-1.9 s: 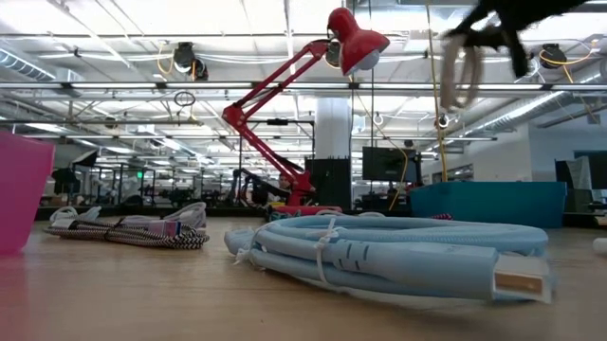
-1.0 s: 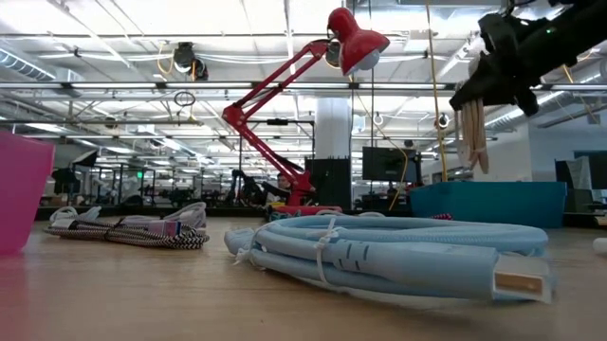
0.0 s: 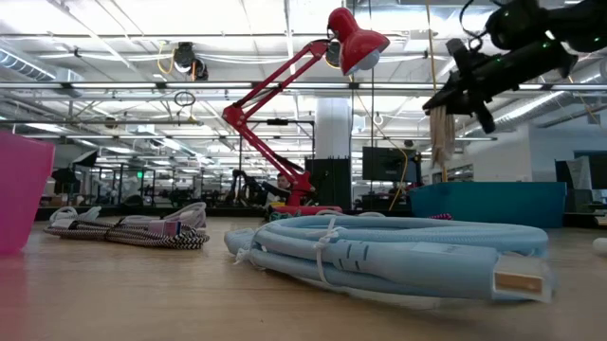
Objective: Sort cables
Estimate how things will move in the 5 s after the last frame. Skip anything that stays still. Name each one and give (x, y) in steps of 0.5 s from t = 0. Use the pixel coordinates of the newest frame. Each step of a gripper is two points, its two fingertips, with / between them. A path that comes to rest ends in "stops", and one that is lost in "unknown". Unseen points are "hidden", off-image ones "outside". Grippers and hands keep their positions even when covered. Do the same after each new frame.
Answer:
beige coiled cable: (441, 135) (438, 149) (458, 168) (482, 178) (454, 194) (446, 197) (446, 197) (446, 197) (446, 197) hidden hidden
robot's right gripper: (424, 110)/(425, 113) (425, 127)/(426, 129) (435, 142)/(437, 144) (456, 161)/(458, 163) (448, 156)/(464, 168) (423, 101)/(433, 120) (438, 134)/(439, 135) (431, 156)/(431, 156) (427, 183)/(427, 183) (435, 195)/(435, 195) (406, 61)/(406, 61)

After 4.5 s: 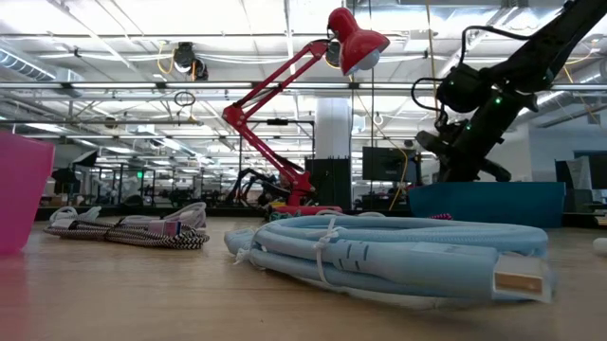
white coiled cable: (349, 219) (349, 219) (349, 219) (349, 219) (349, 219) (349, 219) (343, 216) (327, 149) hidden hidden hidden
robot's left gripper: outside outside (261, 30)/(275, 8) (307, 157)/(318, 149) (348, 154)/(363, 150) (345, 191)/(361, 189) (342, 226)/(358, 226) (336, 150)/(339, 148) outside outside outside
robot's right gripper: (435, 195)/(435, 195) (406, 61)/(406, 61) outside outside outside outside outside outside outside outside outside

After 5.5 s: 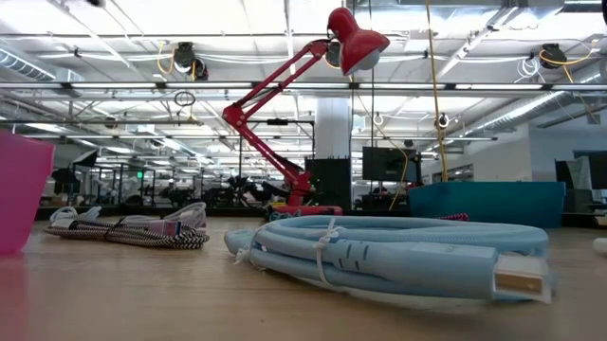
dark coiled cable: (287, 219) (287, 219) (287, 219) (287, 219) (287, 219) (286, 183) hidden hidden hidden hidden hidden
robot's left gripper: (106, 11)/outside (179, 123)/(187, 120) (280, 177)/(295, 168) (280, 189)/(296, 187) (276, 210)/(293, 209) (289, 217)/(290, 217) (152, 19)/(152, 18) outside outside outside (188, 36)/(204, 25)

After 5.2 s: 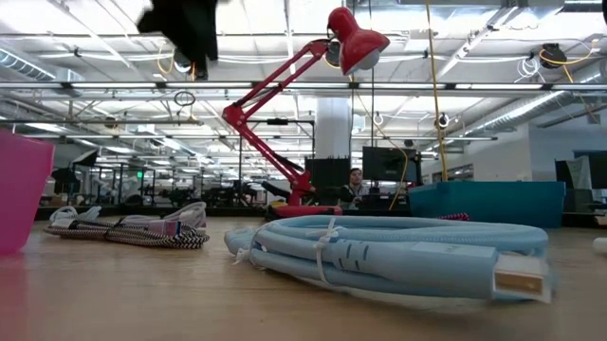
red and black braided cable: (417, 224) (417, 224) (417, 224) (417, 224) (418, 224) (410, 213) (374, 167) hidden hidden hidden hidden
robot's left gripper: (206, 74)/(216, 67) (172, 156)/(165, 152) (186, 149)/(176, 143) (218, 41)/(216, 23) (205, 8)/outside outside outside outside outside outside outside
robot's right gripper: outside outside outside (385, 123)/(392, 137) (386, 196)/(397, 206) (384, 231)/(393, 238) (336, 108)/(337, 111) outside outside outside outside

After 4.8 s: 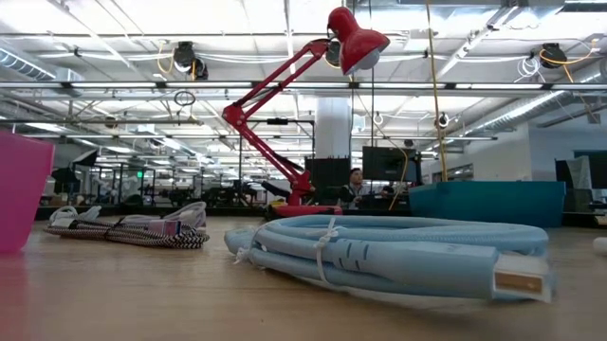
light blue coiled cable: (389, 257) (389, 257) (389, 257) (389, 257) (389, 257) (389, 257) (389, 257) (389, 257) (377, 260) (405, 259) (416, 215)
robot's left gripper: outside outside outside outside outside outside (39, 1)/outside outside outside outside outside
robot's right gripper: outside outside outside outside outside outside (409, 3)/(412, 48) (440, 163)/(445, 186) (420, 206)/(423, 226) (488, 321)/(489, 314) (434, 202)/(435, 202)

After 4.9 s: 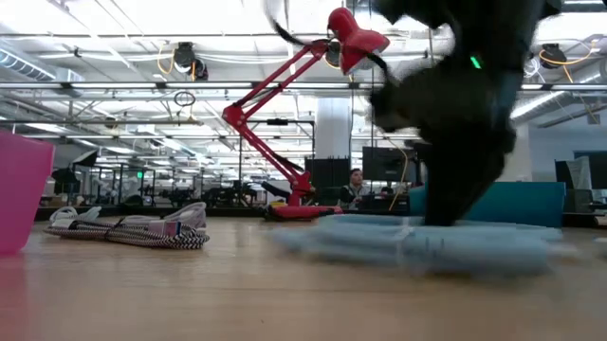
light blue coiled cable: (419, 244) (401, 97) hidden hidden hidden hidden hidden hidden hidden hidden hidden
robot's left gripper: outside outside outside outside outside outside outside outside outside (177, 84)/(180, 81) (159, 189)/(151, 190)
robot's right gripper: (453, 250)/(454, 249) (429, 90)/(431, 90) (465, 124)/(467, 123) (478, 167)/(480, 166) (490, 195)/(501, 191) (428, 124)/(442, 131) outside outside outside outside outside

